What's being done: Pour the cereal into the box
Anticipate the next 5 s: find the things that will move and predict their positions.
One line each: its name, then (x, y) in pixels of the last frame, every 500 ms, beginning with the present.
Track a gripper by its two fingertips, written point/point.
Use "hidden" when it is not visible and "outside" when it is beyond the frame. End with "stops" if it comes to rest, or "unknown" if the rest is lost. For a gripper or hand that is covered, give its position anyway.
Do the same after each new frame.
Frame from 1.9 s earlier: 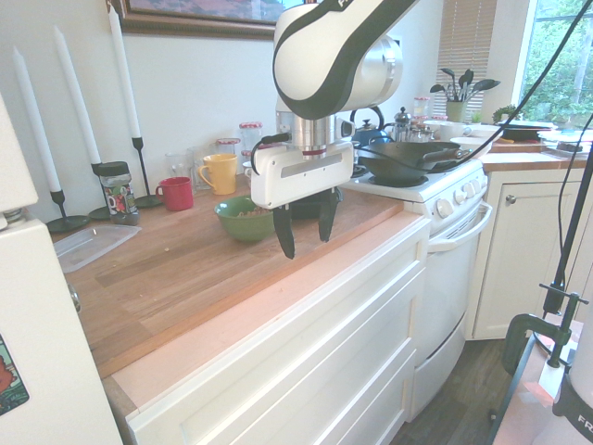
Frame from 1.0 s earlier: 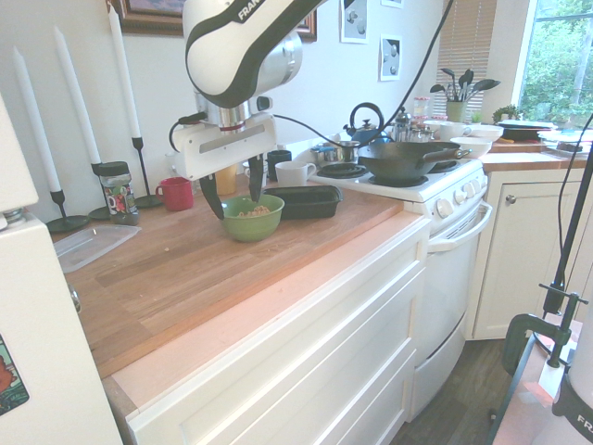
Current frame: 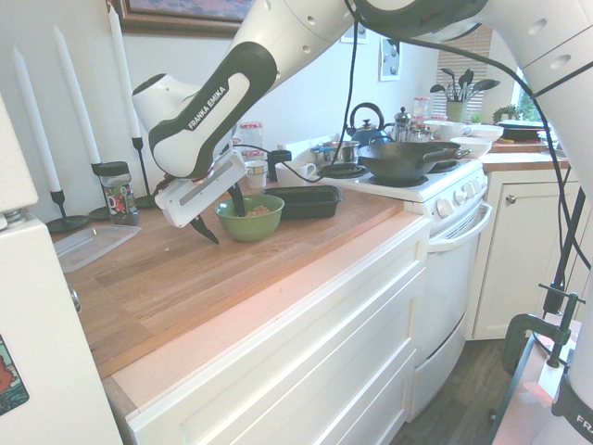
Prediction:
green bowl: (249, 218) (250, 218) (250, 218) (251, 217) (249, 214) (242, 204) (238, 183) (251, 164) (260, 159) stops
robot gripper: (218, 244)/(243, 218) (221, 244)/(244, 219) (226, 243)/(238, 222) (232, 242)/(241, 223) (228, 235)/(236, 214) (218, 221)/(228, 200) (212, 196)/(225, 177) (224, 172)/(238, 158) (232, 161)/(248, 149) (236, 157)/(253, 148) (238, 151)/(255, 146)

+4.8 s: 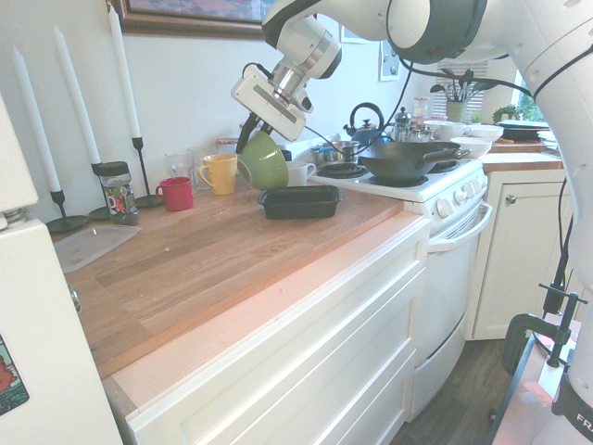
green bowl: (263, 161) (262, 161) (262, 157) (263, 156) (263, 158) (261, 158) (254, 159) (238, 165) (222, 180) (213, 199) (204, 220)
cereal pieces: hidden (275, 182) (279, 190) (283, 198) (286, 201) stops
robot gripper: (237, 153)/(254, 146) (239, 148)/(256, 144) (240, 141)/(258, 140) (242, 137)/(259, 138) (243, 137)/(260, 139) (241, 139)/(258, 139) (229, 150)/(246, 144) (209, 170)/(224, 157) (194, 193)/(207, 175) (188, 217)/(198, 196) (185, 243)/(190, 221)

